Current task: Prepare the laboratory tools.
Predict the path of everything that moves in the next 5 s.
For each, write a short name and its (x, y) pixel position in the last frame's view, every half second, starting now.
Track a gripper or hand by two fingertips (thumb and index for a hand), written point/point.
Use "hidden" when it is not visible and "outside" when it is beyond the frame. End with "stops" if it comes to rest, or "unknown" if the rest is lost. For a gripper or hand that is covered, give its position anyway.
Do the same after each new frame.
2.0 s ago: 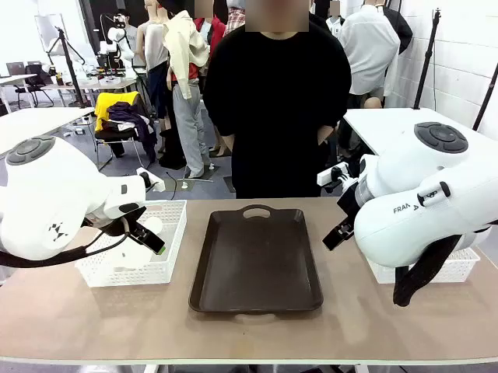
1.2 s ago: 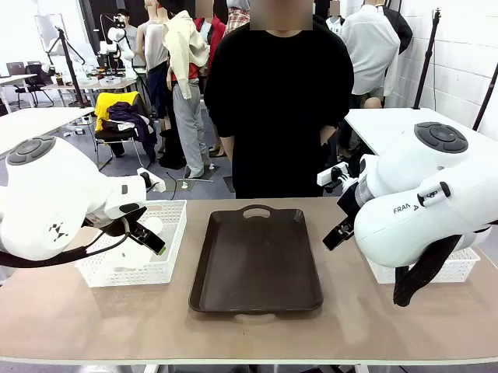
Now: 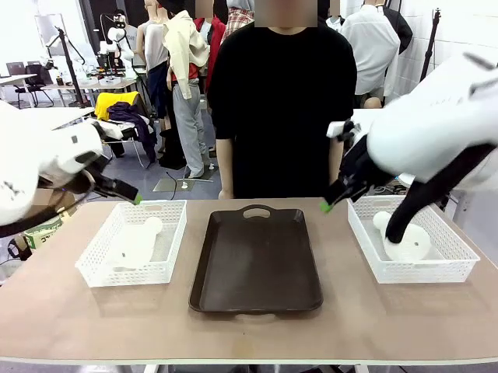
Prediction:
hand on the left: (231, 204)/(226, 214) (230, 206)/(226, 216) (230, 206)/(225, 216) (233, 206)/(229, 216) (237, 205)/(233, 215) (241, 205)/(236, 215) stops
hand on the right: (326, 200)/(330, 210) (325, 202)/(329, 211) (324, 202)/(328, 211) (330, 201)/(334, 211) (336, 201)/(340, 210) (340, 200)/(344, 210) (358, 195)/(360, 204) (394, 152)/(403, 157) (389, 166)/(399, 178) (383, 173)/(393, 188) (380, 172)/(390, 187)
robot's left gripper: (140, 201)/(112, 194) (116, 174)/(101, 182) (103, 186)/(92, 194) (90, 186)/(79, 194) (73, 185)/(72, 202) (63, 189)/(68, 210) stops
robot's right gripper: (352, 200)/(325, 208) (386, 181)/(366, 169) (433, 180)/(414, 161) (452, 185)/(434, 165) (445, 194)/(433, 172) (434, 200)/(426, 176) stops

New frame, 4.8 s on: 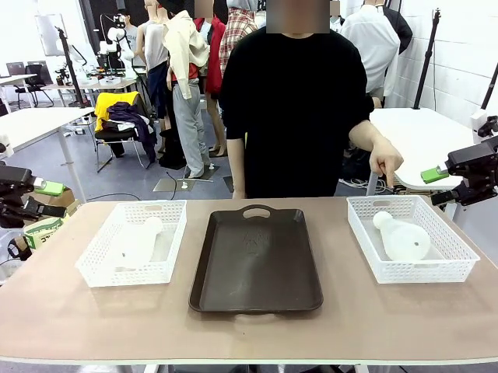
hand on the right: (381, 173)/(391, 188) (379, 171)/(389, 186) (378, 172)/(387, 188) (377, 172)/(385, 188) (377, 172)/(384, 188) (376, 173)/(384, 188) (366, 172)/(373, 184) (347, 184)/(353, 194) (336, 199)/(340, 209) stops
robot's right gripper: (432, 202)/(424, 179) (453, 177)/(440, 165) (428, 158)/(410, 164) (413, 189)/(388, 204) (411, 217)/(382, 229) (407, 221)/(378, 230) (404, 222)/(375, 229) (406, 223)/(377, 230) (402, 228)/(379, 233) (398, 228)/(381, 232) (400, 229)/(383, 233)

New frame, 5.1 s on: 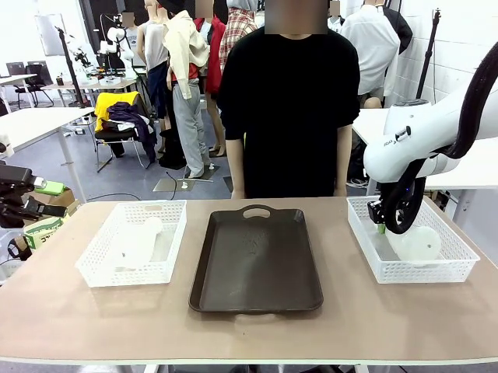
translucent white conical flask: (411, 239) (411, 239) (411, 239) (411, 239) (415, 234) (418, 219) (419, 218) (427, 211) stops
hand on the left: (244, 205)/(239, 215) (244, 205)/(239, 215) (244, 205)/(240, 215) (245, 205)/(240, 215) (245, 205)/(240, 215) (244, 201)/(239, 211) (267, 175)/(259, 182) (261, 175)/(248, 190) (262, 178)/(247, 196) (265, 175)/(249, 195) (265, 175)/(245, 195)
robot's right gripper: (400, 229)/(383, 233) (400, 229)/(383, 233) (400, 229)/(383, 233) (400, 229)/(383, 233) (403, 224)/(385, 227) (413, 199)/(395, 201) (413, 198)/(395, 201) (425, 185)/(406, 187) (423, 189)/(404, 191) stops

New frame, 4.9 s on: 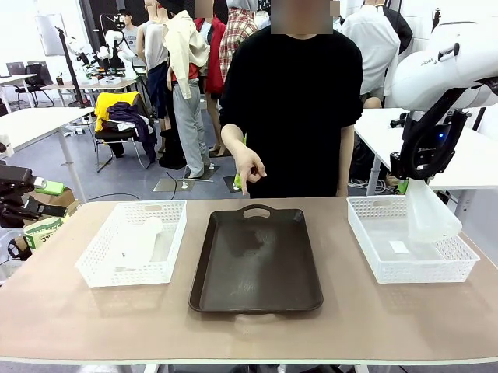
translucent white conical flask: (429, 210) (418, 202) (390, 184) (331, 179) (287, 213) (277, 240) stops
hand on the left: (265, 175)/(245, 195) (265, 173)/(246, 193) (263, 174)/(245, 193) (257, 176)/(240, 192) (234, 169)/(219, 167) (202, 152)/(185, 119) (206, 144)/(185, 107) (205, 149)/(184, 112) (202, 161)/(188, 122) (200, 165)/(181, 144) (199, 168)/(171, 169)
robot's right gripper: (423, 189)/(404, 192) (422, 189)/(403, 191) (392, 159)/(373, 160) (321, 149)/(304, 151) (271, 194)/(256, 199) (261, 221)/(248, 227) stops

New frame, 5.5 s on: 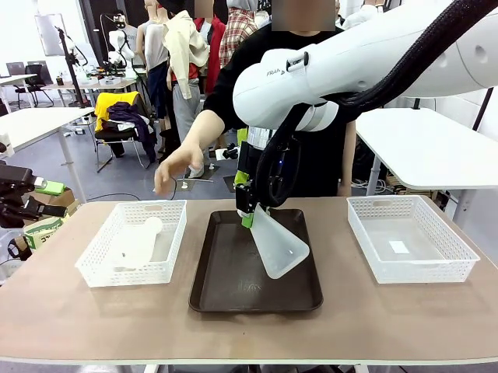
translucent white conical flask: (275, 241) (275, 241) (275, 241) (275, 238) (251, 207) (245, 205) (244, 210) (242, 215) (240, 216) (239, 219) (239, 221)
hand on the left: (197, 170)/(162, 194) (222, 173)/(201, 189) (247, 175)/(240, 184) (238, 191)/(233, 199) (226, 200)/(220, 209) (223, 202)/(218, 211) (227, 196)/(224, 205) outside outside outside outside
hand on the right: (338, 198)/(342, 207) (335, 199)/(338, 208) (331, 199)/(335, 208) (322, 197)/(327, 207) (316, 193)/(319, 203) outside outside outside outside outside outside
robot's right gripper: (261, 221)/(247, 227) (261, 221)/(247, 227) (261, 221)/(247, 227) (260, 220)/(247, 225) (236, 183)/(226, 189) (233, 183)/(228, 191) (238, 188)/(231, 196) (238, 195)/(230, 202) (234, 196)/(227, 202) (236, 197)/(226, 206) (243, 200)/(231, 211)

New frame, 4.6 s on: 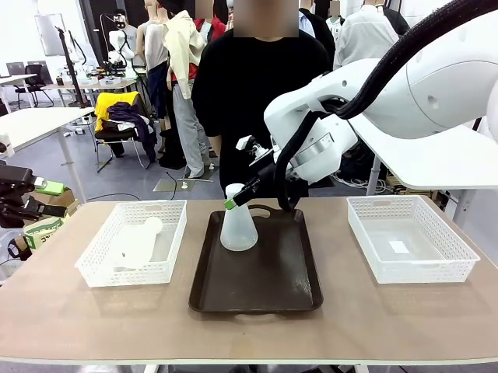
robot's right gripper: (237, 197)/(226, 208) (246, 200)/(234, 211) (263, 201)/(252, 212) (261, 201)/(250, 212) (261, 201)/(250, 212) (261, 200)/(250, 212) (303, 188)/(296, 197) (347, 182)/(346, 189) (356, 184)/(357, 191) stops

